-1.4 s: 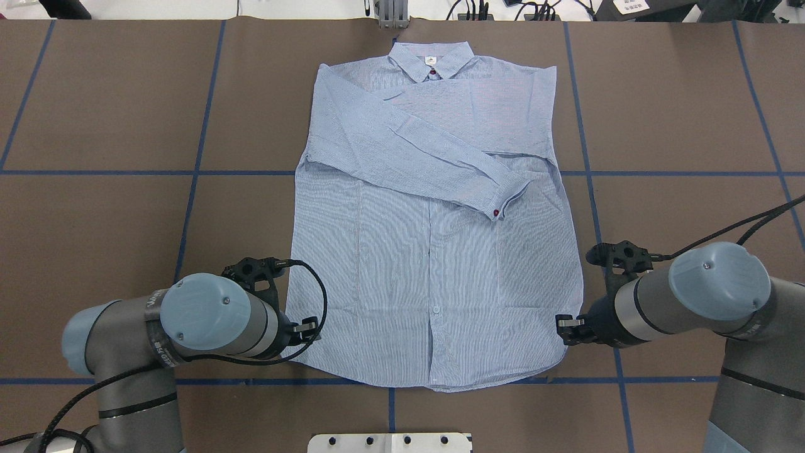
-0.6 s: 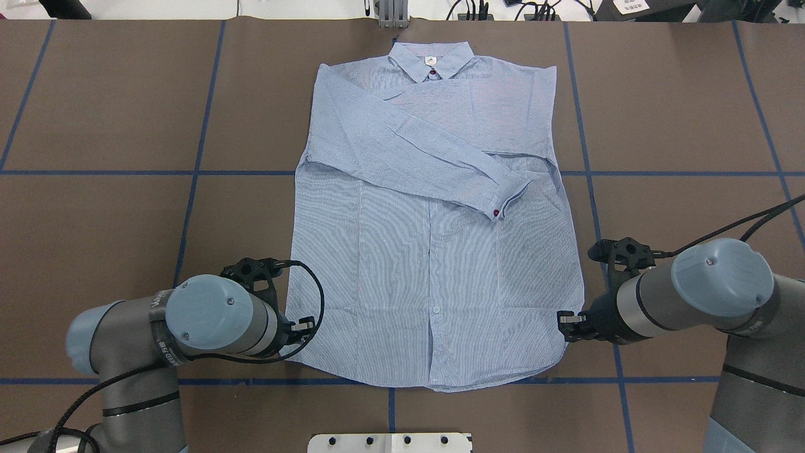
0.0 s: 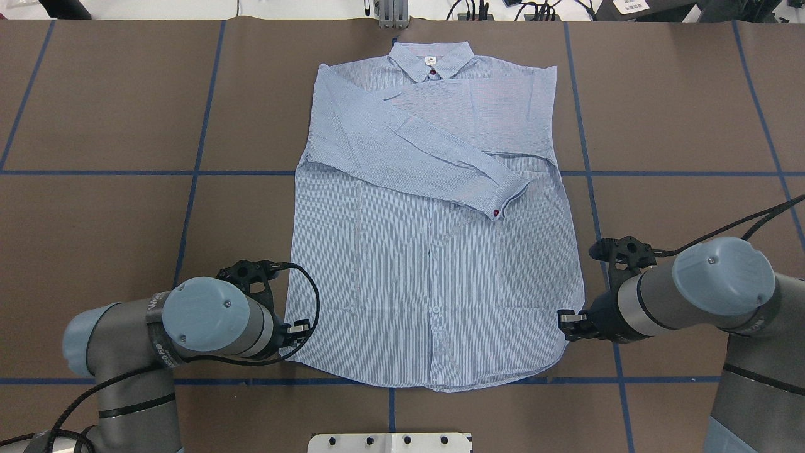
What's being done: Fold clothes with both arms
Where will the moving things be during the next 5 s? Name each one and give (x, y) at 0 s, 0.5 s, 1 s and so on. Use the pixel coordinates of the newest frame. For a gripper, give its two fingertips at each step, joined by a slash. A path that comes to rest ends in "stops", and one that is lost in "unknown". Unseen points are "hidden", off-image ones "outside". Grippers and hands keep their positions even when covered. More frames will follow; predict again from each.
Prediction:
light blue striped shirt: (433, 224) (433, 224) (433, 224) (430, 227) (424, 234) (417, 257) (414, 272) (414, 265) (409, 230) (405, 201) (406, 192)
robot's left gripper: (274, 344)/(295, 340) (277, 345)/(292, 342) (284, 344)/(288, 343) (284, 345)/(284, 345) (268, 351)/(268, 351) (256, 388)/(257, 387) (255, 416)/(255, 416) (256, 379)/(256, 379) (241, 299)/(241, 299) (234, 249)/(234, 249) (231, 196)/(232, 196)
robot's right gripper: (567, 334)/(568, 334) (568, 333)/(569, 333) (569, 332)/(570, 332) (570, 330)/(571, 331) (570, 339)/(571, 340) (573, 369)/(574, 369) (572, 394)/(573, 394) (554, 346)/(555, 346) (539, 287)/(539, 287) (561, 231)/(561, 231) (554, 193)/(555, 193)

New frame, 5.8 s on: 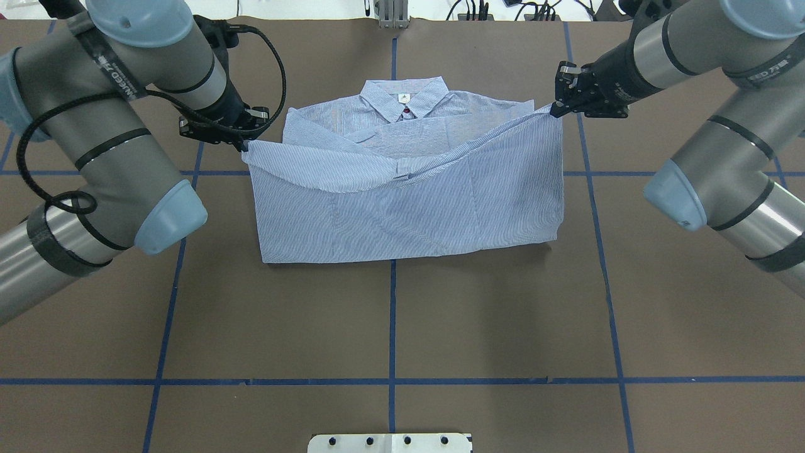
robot's left gripper: (243, 147)/(243, 147) (251, 122)/(251, 122) (253, 112)/(253, 112) (263, 122)/(263, 122) (267, 133)/(267, 133) (266, 135)/(266, 135) (269, 133)/(269, 133) (266, 132)/(272, 131) (235, 115)/(278, 110) (225, 111)/(272, 105) (225, 110)/(273, 103)
robot's right gripper: (553, 111)/(553, 111) (545, 87)/(546, 87) (542, 84)/(543, 84) (543, 93)/(544, 93) (542, 101)/(543, 101) (544, 106)/(545, 107) (543, 108)/(544, 109) (543, 108)/(544, 109) (531, 105)/(556, 117) (528, 131)/(566, 149) (539, 194)/(578, 209)

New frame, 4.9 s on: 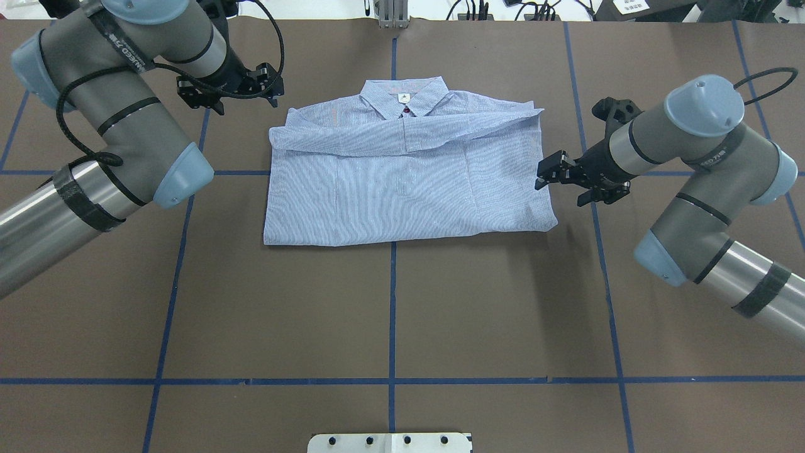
light blue striped shirt: (409, 167) (409, 167) (409, 167) (409, 167) (426, 183) (472, 243) (491, 314) (497, 332) stops
robot's left gripper: (224, 110)/(273, 103) (224, 110)/(273, 103) (222, 111)/(271, 105) (219, 114)/(267, 108) (218, 114)/(267, 107) (215, 116)/(264, 109) (207, 122)/(257, 115) (210, 126)/(259, 119) (222, 141)/(272, 134) (255, 194)/(304, 186) (298, 282)/(348, 268)
robot's right gripper: (538, 186)/(577, 201) (538, 215)/(576, 228) (538, 221)/(561, 228) (547, 226)/(548, 226) (567, 252)/(567, 252) (596, 356)/(597, 356) outside outside outside (550, 373)/(601, 401) (561, 264)/(605, 290)

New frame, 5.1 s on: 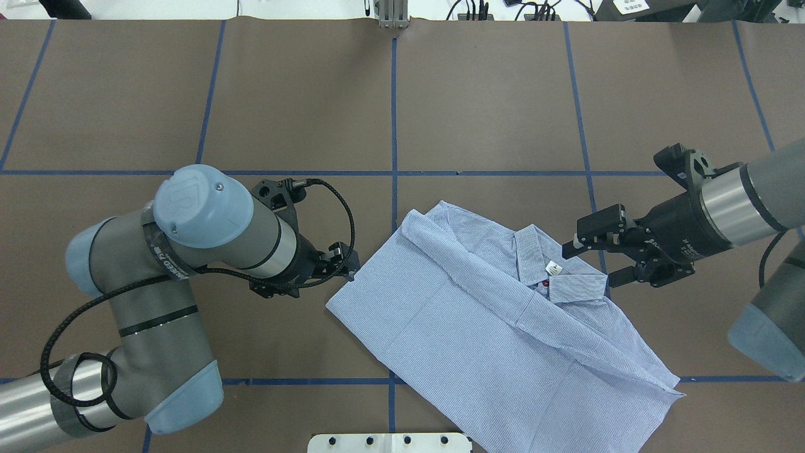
light blue striped shirt: (499, 337) (499, 337) (499, 337) (499, 337) (499, 337) (499, 337) (499, 337) (499, 337) (499, 337) (494, 330) (489, 314)
robot's left gripper: (300, 289)/(349, 275) (314, 315)/(357, 301) (321, 310)/(356, 298) (324, 308)/(353, 298) (326, 306)/(351, 298) (328, 306)/(352, 298) (329, 306)/(352, 298) (340, 303)/(343, 301) (342, 301)/(342, 301) (338, 267)/(338, 267) (351, 210)/(351, 210)
robot's right gripper: (563, 255)/(606, 281) (572, 208)/(612, 232) (574, 202)/(615, 224) (576, 202)/(616, 224) (577, 202)/(617, 224) (578, 202)/(618, 224) (578, 202)/(618, 224) (578, 202)/(618, 223) (579, 200)/(620, 222) (584, 194)/(624, 217) (589, 188)/(629, 211)

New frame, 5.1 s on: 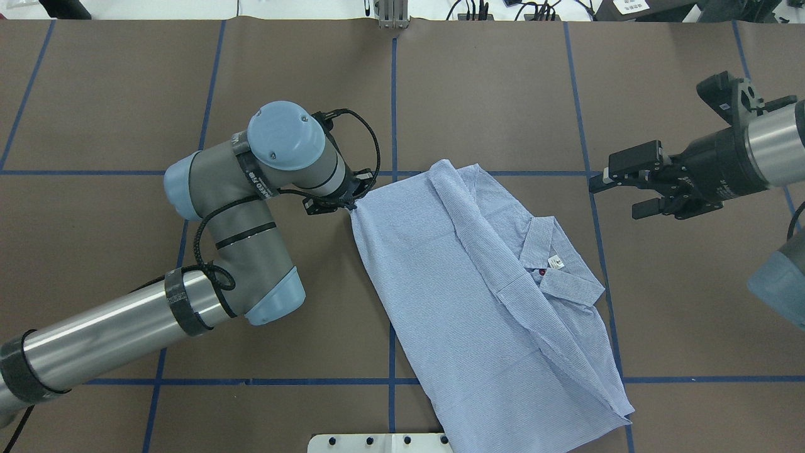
light blue striped shirt: (488, 312) (457, 277) (440, 251) (428, 230) (424, 223) stops
robot's left gripper: (351, 203)/(352, 203) (344, 149)/(344, 149) (350, 108)/(350, 108) (358, 85)/(359, 85) (354, 79)/(355, 78) (350, 73)/(351, 73) (337, 78)/(367, 64) (295, 108)/(335, 94) (258, 128)/(300, 115) (238, 136)/(282, 125) (237, 138)/(281, 126)
robot's right gripper: (590, 188)/(630, 211) (594, 186)/(634, 210) (599, 183)/(639, 207) (604, 178)/(643, 203) (606, 176)/(645, 201) (605, 177)/(644, 202) (599, 182)/(638, 203) (549, 193)/(595, 204) (474, 180)/(525, 178) (428, 175)/(473, 163) (420, 199)/(463, 184)

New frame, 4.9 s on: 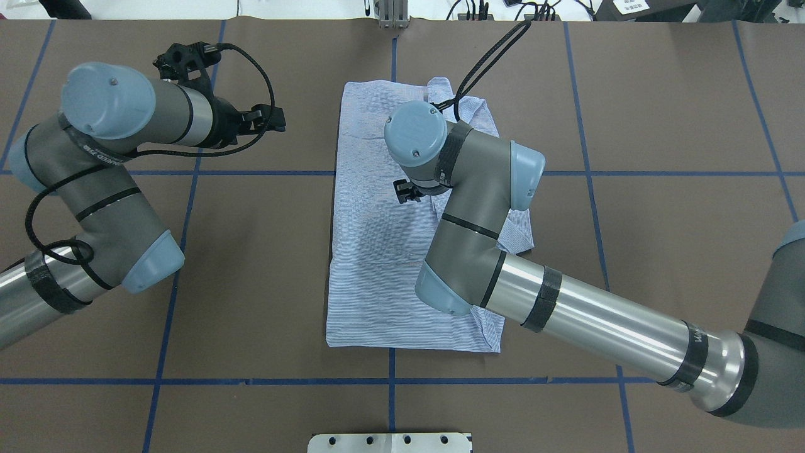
robot's left gripper: (237, 138)/(281, 126) (239, 138)/(283, 126) (241, 139)/(284, 127) (242, 139)/(285, 127) (243, 138)/(287, 126) (245, 138)/(288, 126) (246, 137)/(289, 125) (250, 131)/(294, 118) (254, 126)/(298, 114) stops
robot's right gripper: (421, 196)/(463, 181) (425, 207)/(467, 192) (435, 211)/(477, 196) (447, 208)/(488, 193) (479, 203)/(521, 186) (511, 202)/(554, 183) (499, 192)/(543, 173) (462, 165)/(505, 148) (451, 155)/(491, 138) (464, 156)/(503, 138) (496, 141)/(535, 121)

